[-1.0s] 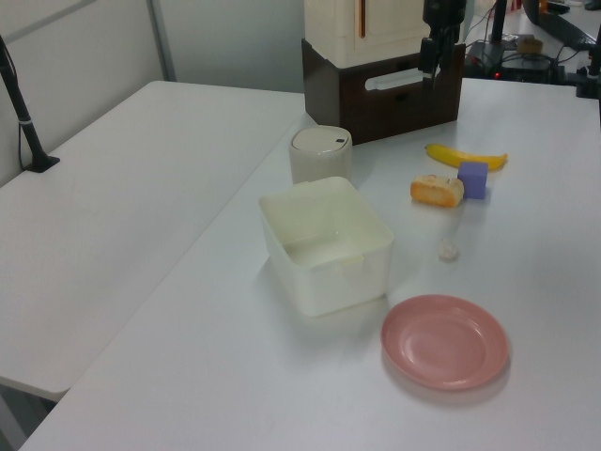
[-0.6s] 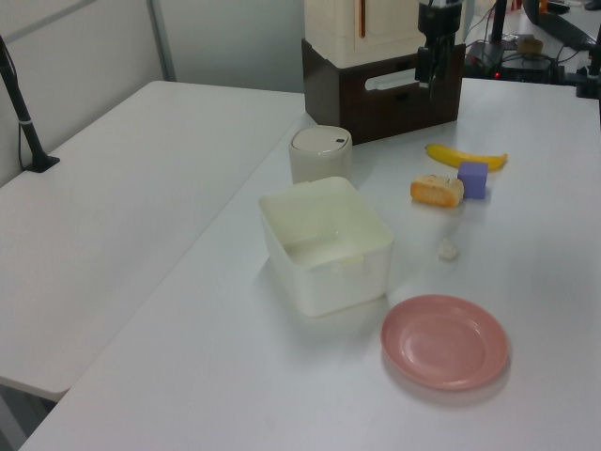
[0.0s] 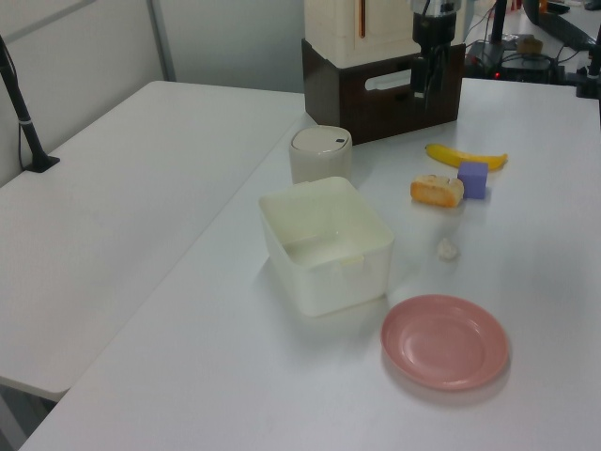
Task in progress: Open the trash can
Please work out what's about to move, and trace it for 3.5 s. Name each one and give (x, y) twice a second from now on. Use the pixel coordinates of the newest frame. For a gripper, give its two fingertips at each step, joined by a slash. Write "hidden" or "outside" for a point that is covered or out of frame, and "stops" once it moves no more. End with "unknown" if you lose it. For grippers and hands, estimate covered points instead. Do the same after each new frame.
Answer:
gripper: (435, 89)/(420, 106) (434, 94)/(419, 111) (435, 102)/(419, 117) (435, 105)/(419, 120) (402, 100)/(393, 108) (348, 112)/(346, 114) (330, 136)/(328, 138) (331, 126)/(329, 129)

